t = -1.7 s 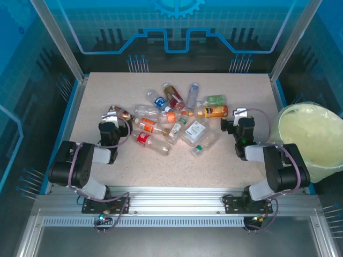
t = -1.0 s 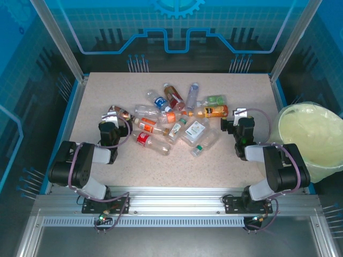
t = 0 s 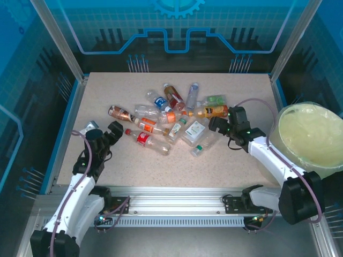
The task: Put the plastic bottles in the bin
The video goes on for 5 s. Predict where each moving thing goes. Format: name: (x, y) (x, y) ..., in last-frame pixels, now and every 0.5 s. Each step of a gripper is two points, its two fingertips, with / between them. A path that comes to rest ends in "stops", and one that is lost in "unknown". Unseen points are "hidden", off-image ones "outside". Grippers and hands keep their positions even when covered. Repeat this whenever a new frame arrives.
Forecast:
clear bottle with green neck band: (206, 142) (208, 144) (209, 146) (209, 148) (210, 149) (216, 132) (223, 109) hidden hidden hidden (280, 114)
bin with pale yellow liner: (304, 141) (304, 141) (304, 141) (304, 141) (304, 141) (304, 141) (304, 141) (304, 141) (304, 141) (298, 138) (291, 136)
robot's left gripper: (105, 137)/(117, 124) (113, 142)/(123, 129) (112, 145)/(123, 131) (113, 145)/(124, 132) (113, 146)/(124, 133) (117, 146)/(127, 133) (129, 141)/(141, 129) (133, 140)/(145, 129) (132, 140)/(144, 128) (129, 141)/(142, 129) (126, 142)/(139, 130)
robot's right gripper: (214, 123)/(231, 128) (209, 133)/(225, 141) (215, 132)/(232, 141) (215, 137)/(227, 152) (211, 141)/(221, 155) (213, 128)/(222, 134) (229, 98)/(242, 99) (304, 94)/(320, 102) (295, 121)/(306, 131) (280, 112)/(289, 121) (275, 109)/(286, 119)

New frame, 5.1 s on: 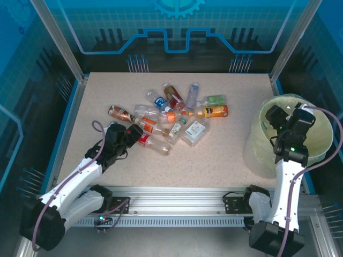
clear bottle with green neck band: (280, 114) hidden hidden hidden hidden hidden hidden hidden (273, 147) (273, 147) hidden
cola bottle with red cap and label: (150, 142) (150, 142) (150, 142) (150, 142) (154, 143) (156, 149) (163, 148) (177, 141) (188, 137) (191, 138) (206, 130)
robot's left gripper: (125, 143)/(138, 130) (122, 145)/(135, 133) (118, 145)/(131, 132) (118, 146)/(130, 132) (130, 144)/(140, 130) (139, 143)/(144, 136) (143, 133)/(148, 128) (169, 119)/(174, 118) (181, 116)/(184, 117) (178, 116)/(187, 118) (156, 110)/(170, 109)
robot's right gripper: (275, 109)/(288, 119) (274, 108)/(292, 123) (261, 104)/(281, 112) (215, 120)/(234, 113) (211, 125)/(227, 115) (210, 125)/(226, 116) (207, 129)/(223, 119) (187, 144)/(198, 131) (177, 137)/(191, 128) (178, 138)/(186, 132) (194, 129)/(203, 123)

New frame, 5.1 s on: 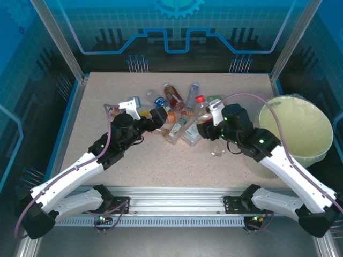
cola bottle with red cap and label: (210, 127) (270, 105) (283, 115) (287, 123) (280, 130) (273, 137) (271, 139) (271, 139) hidden hidden hidden
robot's left gripper: (149, 112)/(164, 108) (134, 124)/(151, 117) (125, 134)/(140, 123) (122, 138)/(136, 126) (121, 141)/(135, 129) (122, 144)/(137, 133) (119, 140)/(132, 128) (114, 129)/(125, 115) (108, 111)/(118, 97) (116, 110)/(126, 99) (118, 112)/(128, 105)
robot's right gripper: (200, 124)/(210, 119) (260, 95)/(275, 95) (296, 104)/(309, 111) (277, 114)/(289, 119) (271, 114)/(288, 122) (267, 112)/(290, 122) (258, 110)/(281, 116) (241, 117)/(262, 114) (235, 121)/(254, 114) stops

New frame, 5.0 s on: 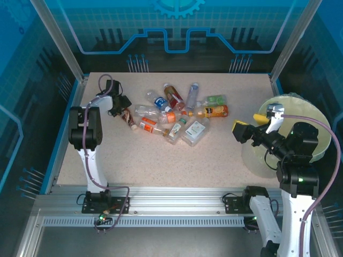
brown coffee bottle: (126, 116) (127, 112) (139, 109) (159, 109) (168, 112) (178, 116) (210, 110) (247, 102) (281, 98) hidden hidden
robot's left gripper: (118, 112)/(127, 105) (122, 113)/(129, 107) (130, 94)/(137, 88) (163, 89)/(168, 87) (179, 92)/(183, 93) (183, 93)/(186, 95) (173, 95)/(183, 97) (151, 100)/(167, 96) (142, 107)/(159, 101) (135, 110)/(151, 102) (126, 126)/(140, 114)
robot's right gripper: (235, 120)/(254, 115) (227, 126)/(243, 119) (202, 131)/(217, 120) (183, 124)/(194, 113) (170, 121)/(178, 111) (173, 117)/(178, 112) (192, 115)/(200, 112) (234, 103)/(246, 101) (278, 101)/(292, 104) (288, 119)/(299, 124) (287, 118)/(302, 127)

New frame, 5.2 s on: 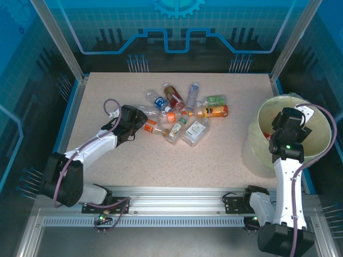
square clear bottle with white label: (196, 131) (196, 131) (196, 131) (196, 131) (196, 131) (197, 132) (203, 136) (203, 136) (202, 133) (202, 133) (202, 130)
robot's left gripper: (127, 130)/(141, 117) (128, 131)/(141, 118) (132, 130)/(145, 117) (135, 128)/(148, 116) (135, 128)/(148, 116) (136, 128)/(149, 116) (136, 128)/(149, 116) (136, 128)/(149, 117) (135, 128)/(148, 117) (135, 128)/(149, 117) (143, 126)/(157, 117)
robot's right gripper: (286, 117)/(303, 127) (285, 113)/(306, 128) (250, 98)/(274, 104) (198, 112)/(220, 111) (190, 125)/(210, 128) (187, 134)/(206, 137) (200, 142)/(219, 145) (197, 137)/(215, 140) (192, 133)/(210, 138) (194, 138)/(211, 141) (195, 135)/(210, 136)

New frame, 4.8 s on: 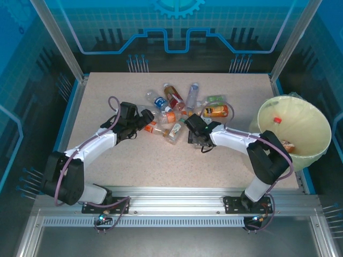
square clear bottle with white label: (202, 133) (203, 125) (209, 104) (256, 101) (296, 108) (308, 121) (310, 129) hidden hidden hidden hidden
robot's left gripper: (136, 128)/(150, 117) (160, 120)/(174, 117) (174, 113)/(184, 117) (175, 114)/(185, 117) (168, 112)/(181, 114) (160, 113)/(175, 112) (152, 115)/(168, 111) (143, 119)/(159, 112) (138, 124)/(152, 114) (134, 132)/(146, 118) (140, 130)/(149, 119)
robot's right gripper: (195, 138)/(210, 139) (195, 129)/(211, 129) (202, 115)/(220, 111) (243, 102)/(263, 103) (285, 117)/(306, 125) (295, 129)/(315, 139) (294, 130)/(315, 143) (295, 129)/(318, 145) (283, 118)/(307, 132) (248, 114)/(270, 117) (239, 118)/(258, 117)

